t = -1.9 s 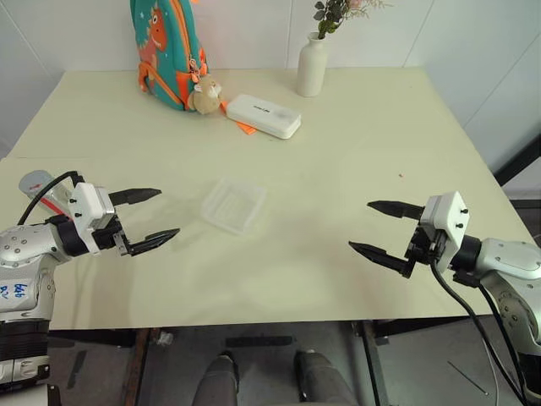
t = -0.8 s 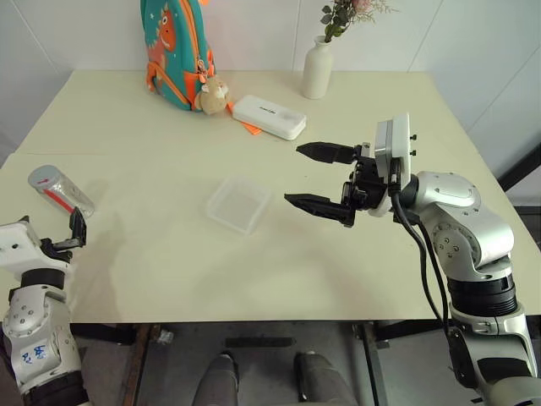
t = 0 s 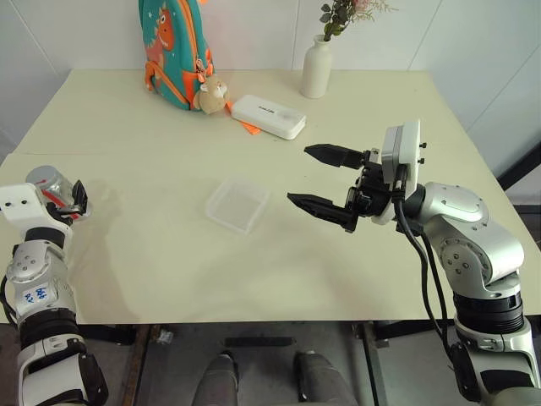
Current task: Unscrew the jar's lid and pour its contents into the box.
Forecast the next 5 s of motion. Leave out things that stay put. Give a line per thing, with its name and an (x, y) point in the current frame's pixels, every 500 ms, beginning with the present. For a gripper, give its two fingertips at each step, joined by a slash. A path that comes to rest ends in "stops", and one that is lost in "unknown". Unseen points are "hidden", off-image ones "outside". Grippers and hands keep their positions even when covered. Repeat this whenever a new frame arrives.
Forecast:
silver jar with red stripe: (63, 194) (63, 194) (63, 192) (158, 180) (224, 181) (246, 189) (251, 195) (262, 206) (257, 200) (248, 190) (247, 185)
gray lid with red mark: (45, 178) (45, 178) (48, 177) (147, 157) (219, 154) (244, 163) (250, 168) (262, 180) (257, 174) (247, 163) (245, 158)
left gripper: (79, 179)/(30, 188) (83, 177)/(34, 183) (72, 178)/(41, 181) (175, 173)/(153, 163) (246, 180)/(229, 160) (267, 193)/(255, 168) (273, 198)/(262, 173) (282, 216)/(273, 186) (277, 212)/(269, 180) (268, 200)/(262, 169) (268, 193)/(261, 163)
right gripper: (287, 195)/(303, 150) (292, 195)/(311, 151) (295, 191)/(316, 148) (270, 177)/(293, 134) (243, 168)/(267, 130) (226, 176)/(249, 141) (226, 178)/(243, 149) (246, 196)/(247, 163) (240, 192)/(242, 153) (227, 182)/(235, 135) (215, 171)/(228, 122)

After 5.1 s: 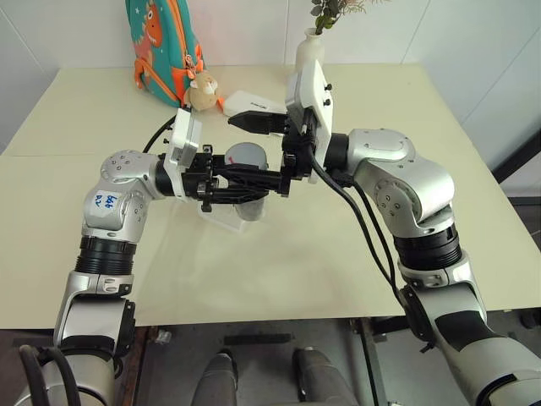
right gripper: (213, 169)/(227, 120) (276, 167)/(291, 122) (247, 155)/(256, 112) (220, 164)/(231, 121) (207, 167)/(221, 127) (270, 128)/(287, 93) (222, 156)/(236, 113) (206, 168)/(219, 126) (259, 156)/(272, 115) (256, 156)/(268, 113) (210, 165)/(223, 122)

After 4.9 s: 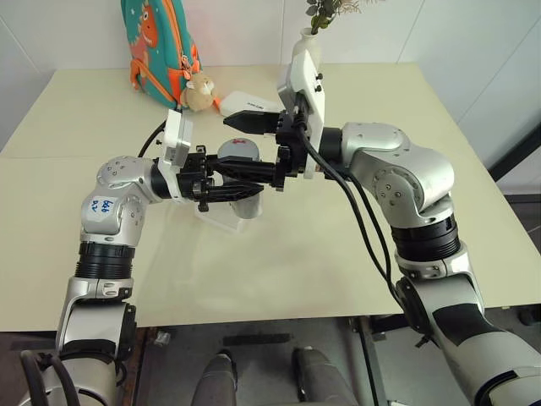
silver jar with red stripe: (243, 182) (244, 182) (244, 181) (243, 182) (243, 183) (243, 183) (241, 183) (225, 175) (208, 159) (195, 148) (170, 150)
gray lid with red mark: (238, 153) (240, 152) (239, 152) (239, 153) (239, 154) (239, 154) (240, 122) (329, 149) (376, 212) (380, 223) (381, 222)
left gripper: (264, 188)/(260, 161) (266, 186)/(262, 160) (266, 185)/(262, 159) (265, 186)/(262, 160) (265, 187)/(261, 161) (265, 188)/(261, 161) (263, 189)/(259, 162) (247, 181)/(239, 155) (231, 161)/(217, 141) (219, 150)/(204, 132) (192, 153)/(179, 136)
right gripper: (211, 164)/(223, 121) (208, 168)/(221, 127) (227, 168)/(239, 127) (238, 168)/(248, 128) (230, 171)/(239, 131) (225, 170)/(232, 136) (224, 133)/(234, 108) (311, 156)/(328, 136) (359, 206)/(387, 194) (340, 199)/(367, 176) (299, 207)/(314, 168)

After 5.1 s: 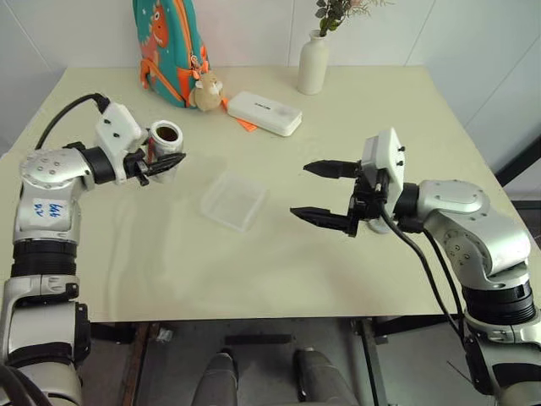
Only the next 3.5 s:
silver jar with red stripe: (165, 151) (179, 151) (194, 152) (201, 145) (180, 128) (133, 141) (121, 165) (112, 173)
left gripper: (186, 154)/(173, 138) (203, 159)/(189, 132) (218, 151)/(201, 155) (226, 147)/(208, 151) (191, 109)/(185, 134) (144, 129)/(116, 130) (134, 155)/(107, 156) (128, 169)/(94, 165)
right gripper: (290, 210)/(303, 167) (293, 206)/(309, 171) (292, 198)/(312, 164) (297, 189)/(320, 159) (296, 191)/(318, 162) (303, 197)/(325, 165) (306, 198)/(327, 166) (301, 211)/(319, 173)

